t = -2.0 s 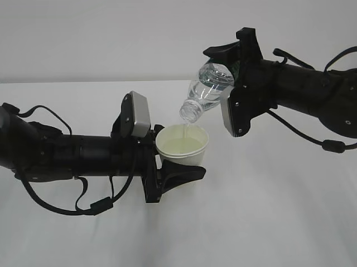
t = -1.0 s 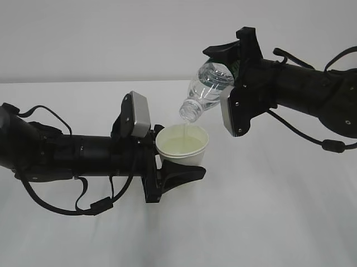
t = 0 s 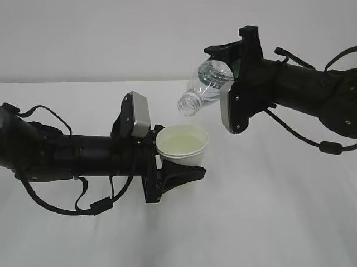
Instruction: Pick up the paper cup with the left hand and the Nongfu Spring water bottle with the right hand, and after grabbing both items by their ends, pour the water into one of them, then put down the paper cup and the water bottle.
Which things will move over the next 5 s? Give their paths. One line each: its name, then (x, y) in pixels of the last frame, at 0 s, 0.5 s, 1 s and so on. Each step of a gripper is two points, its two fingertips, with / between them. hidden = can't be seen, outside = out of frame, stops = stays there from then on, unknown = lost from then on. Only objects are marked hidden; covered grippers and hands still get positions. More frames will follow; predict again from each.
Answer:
clear water bottle with green label: (218, 78) (218, 83) (220, 77) (221, 71) (221, 65) (222, 60) (224, 55) (227, 51) (230, 47) stops
robot's right gripper: (211, 77)/(209, 52) (211, 81)/(209, 55) (210, 80)/(213, 53) (209, 78)/(215, 51) (209, 75)/(218, 49) (209, 73)/(221, 48) (208, 72)/(223, 48) (210, 69)/(227, 47) (209, 66)/(228, 49) stops

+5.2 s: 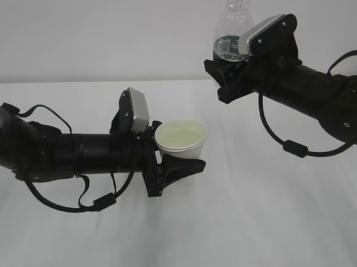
white paper cup: (182, 151) (179, 143) (176, 136) (165, 129) (153, 123) (140, 118) (129, 114) (116, 110) (104, 107) (91, 104) (85, 103)
robot's left gripper: (196, 143)/(205, 164) (193, 136)/(204, 154) (191, 129)/(202, 147) (178, 122)/(190, 137) (164, 116)/(175, 129) (153, 112)/(165, 124) (141, 109)/(154, 121) (129, 105)/(142, 115) (118, 101)/(131, 110) (102, 98)/(116, 106) (96, 98)/(110, 106)

